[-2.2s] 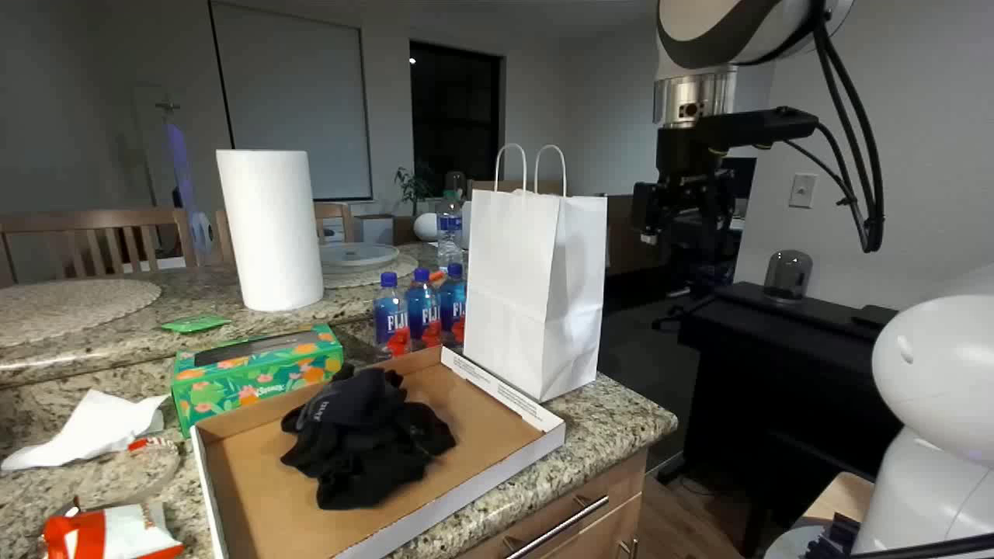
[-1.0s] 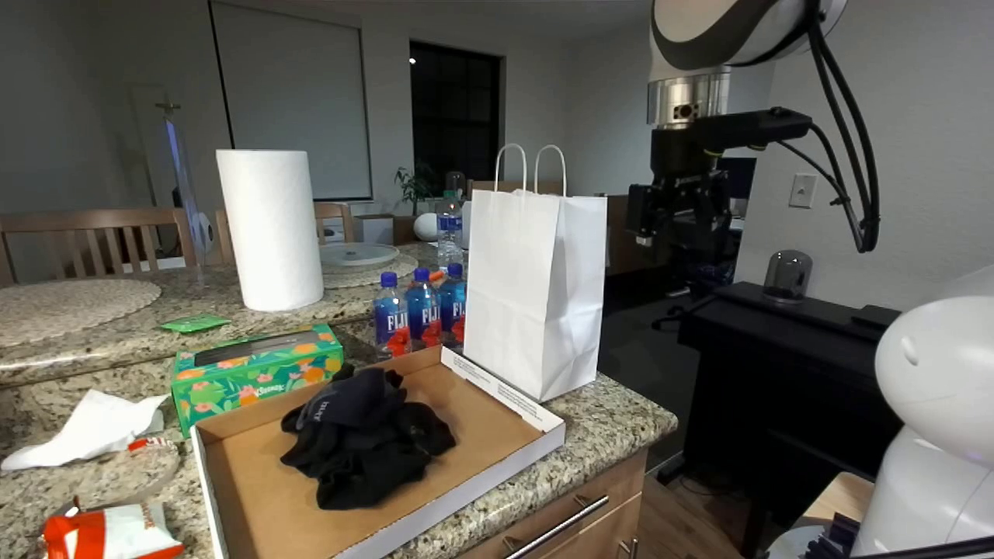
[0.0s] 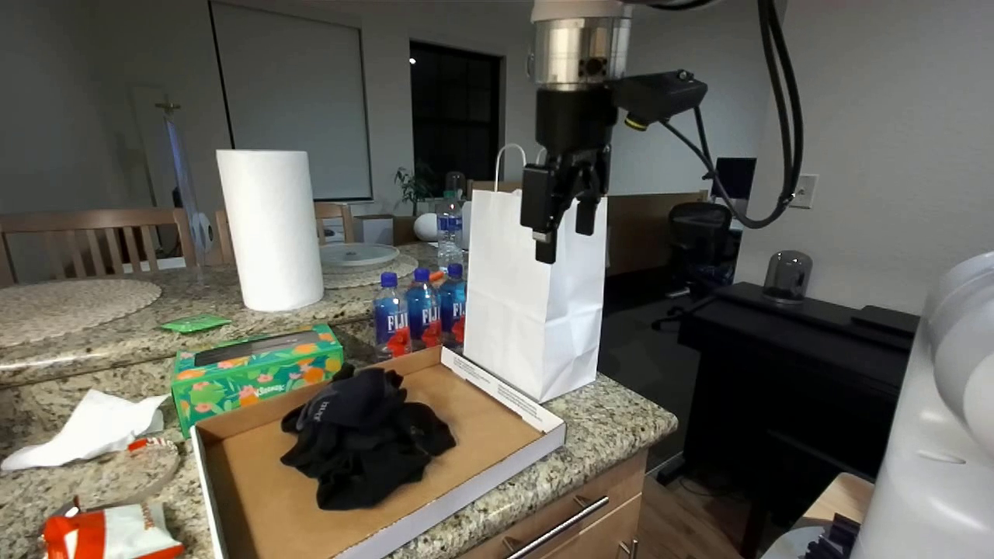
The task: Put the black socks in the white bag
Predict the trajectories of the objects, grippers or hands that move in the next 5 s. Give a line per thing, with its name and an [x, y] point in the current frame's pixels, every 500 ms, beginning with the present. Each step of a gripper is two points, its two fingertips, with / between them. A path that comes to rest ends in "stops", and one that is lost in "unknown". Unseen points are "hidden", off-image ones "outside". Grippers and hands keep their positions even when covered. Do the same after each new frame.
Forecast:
gripper: [583, 234]/[547, 259] [487, 223]/[442, 250] [455, 233]/[405, 259] [420, 257]/[368, 285] [395, 309]/[338, 337] [389, 357]/[331, 385] [367, 379]/[329, 396] [355, 399]/[348, 403] [342, 385]/[335, 388] [334, 336]/[327, 339] [359, 349]/[328, 363]

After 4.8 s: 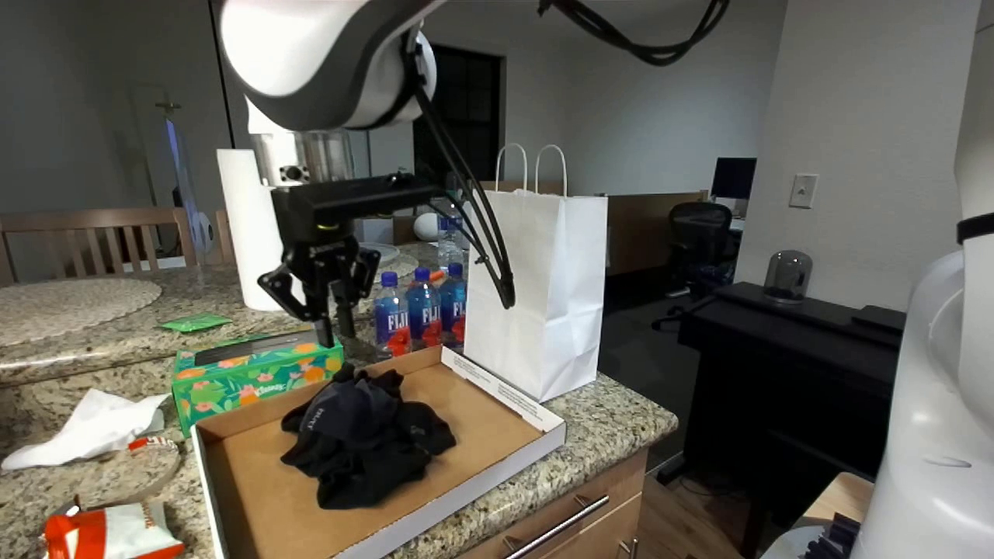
bundle of black and navy socks: [353, 415] [353, 415] [353, 416] [353, 421] [350, 421] [337, 407] [322, 389] [325, 363] [329, 315] [339, 241] [390, 149]
black sock: [328, 430] [328, 430] [328, 430] [328, 430] [328, 430] [319, 432] [309, 434] stops
gripper: [348, 336]/[330, 344] [366, 361]/[317, 381] [379, 382]/[318, 408] [371, 408]/[335, 425] [356, 424]/[349, 427] [334, 415]/[329, 418] [324, 371]/[317, 374] [330, 335]/[323, 338] [333, 282]/[327, 284] [347, 206]/[342, 208] [399, 109]/[395, 110]

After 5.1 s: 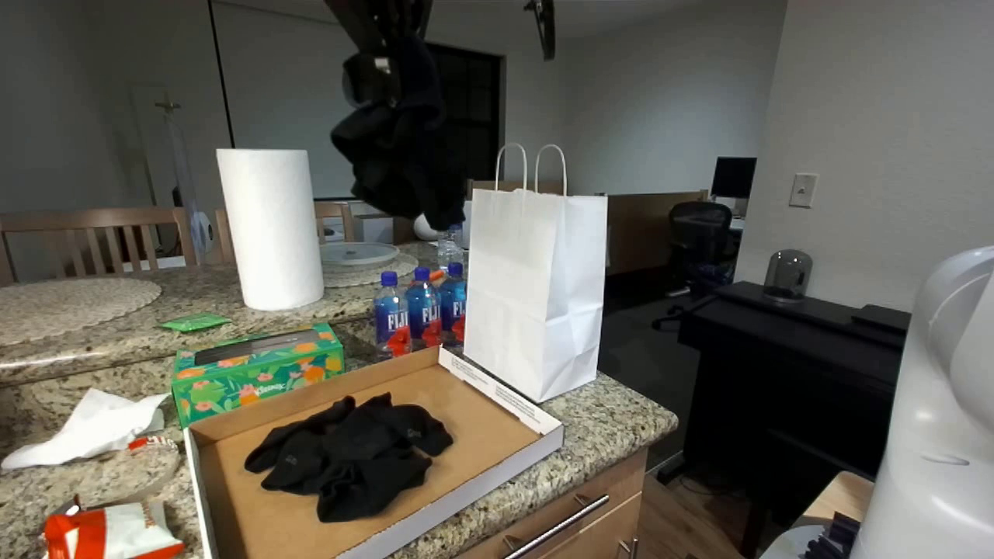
bundle of black and navy socks: [398, 137] [446, 84] [495, 32] [511, 62] [521, 104] [532, 146] [537, 167] [542, 208] hidden hidden hidden
gripper: [405, 95]/[401, 97] [441, 10]/[437, 10] outside outside [529, 60]/[525, 58] [542, 104]/[538, 103] [545, 118]/[541, 116] [554, 120]/[530, 110] [567, 117]/[521, 96] [553, 101]/[503, 81] [481, 69]/[422, 53]

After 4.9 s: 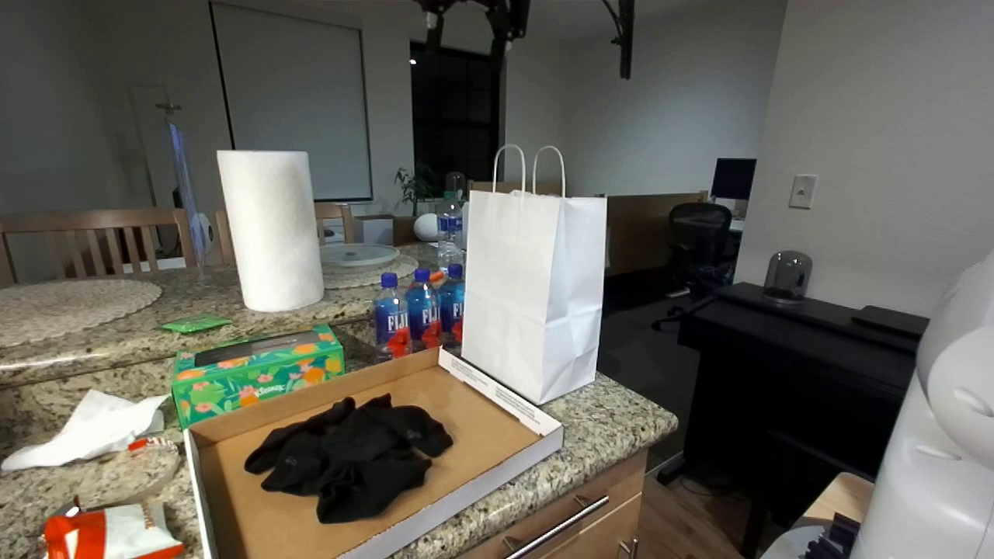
bundle of black socks: [362, 441] [362, 441] [362, 441] [362, 441] [362, 441] [365, 442] [362, 444] [368, 401] [375, 352] [382, 288] [391, 169]
gripper: [494, 71]/[436, 55] [410, 102]/[349, 96] [371, 213]/[317, 228] [376, 313]/[328, 339] [385, 385]/[341, 419] [391, 424]/[356, 455] [376, 439]/[360, 454] [380, 431]/[374, 437] [379, 376]/[373, 382] [380, 262]/[373, 266] [394, 137]/[387, 139]

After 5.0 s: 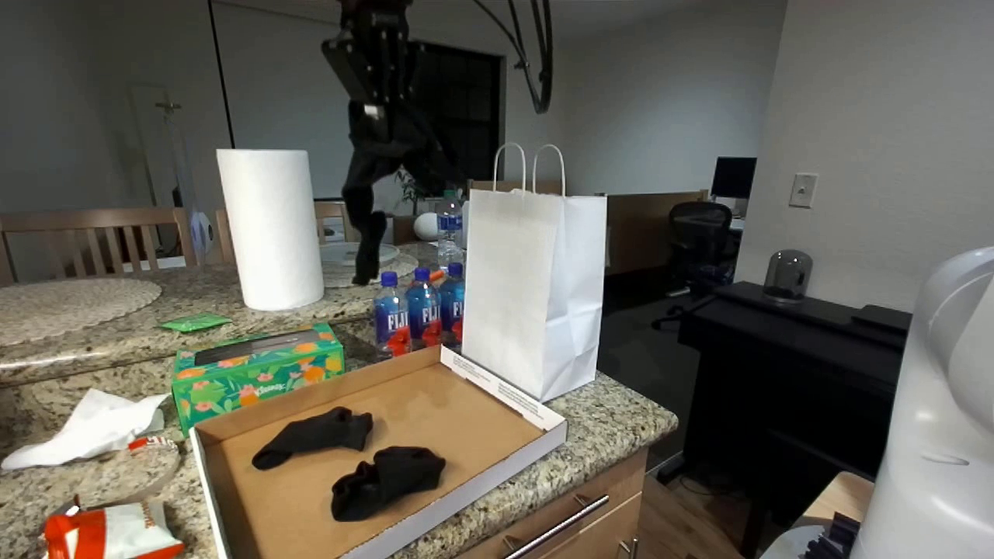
bundle of black socks: [391, 169] [420, 52] [478, 16] [537, 30] [553, 79] [538, 117] [532, 146] [527, 169] hidden hidden hidden
gripper: [394, 137]/[387, 139] [426, 24]/[419, 25] outside outside [561, 53]/[553, 52] [545, 95]/[537, 95] [536, 117]/[528, 117] [531, 151]/[523, 151] [546, 149]/[512, 150] [553, 122]/[500, 121] [510, 56]/[450, 52]

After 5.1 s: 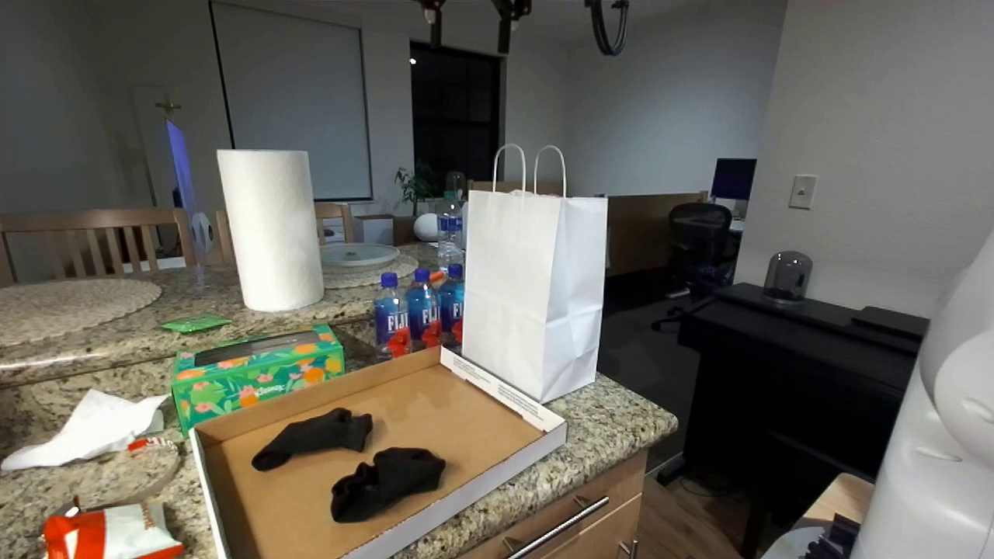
gripper: [500, 53]/[439, 48] [423, 71]/[361, 72] [353, 131]/[295, 138] [342, 221]/[291, 241] [348, 315]/[305, 345] [346, 329]/[303, 360] [351, 334]/[309, 365] [341, 365]/[300, 397] [332, 401]/[291, 436] [324, 424]/[294, 451] [309, 436]/[298, 444]

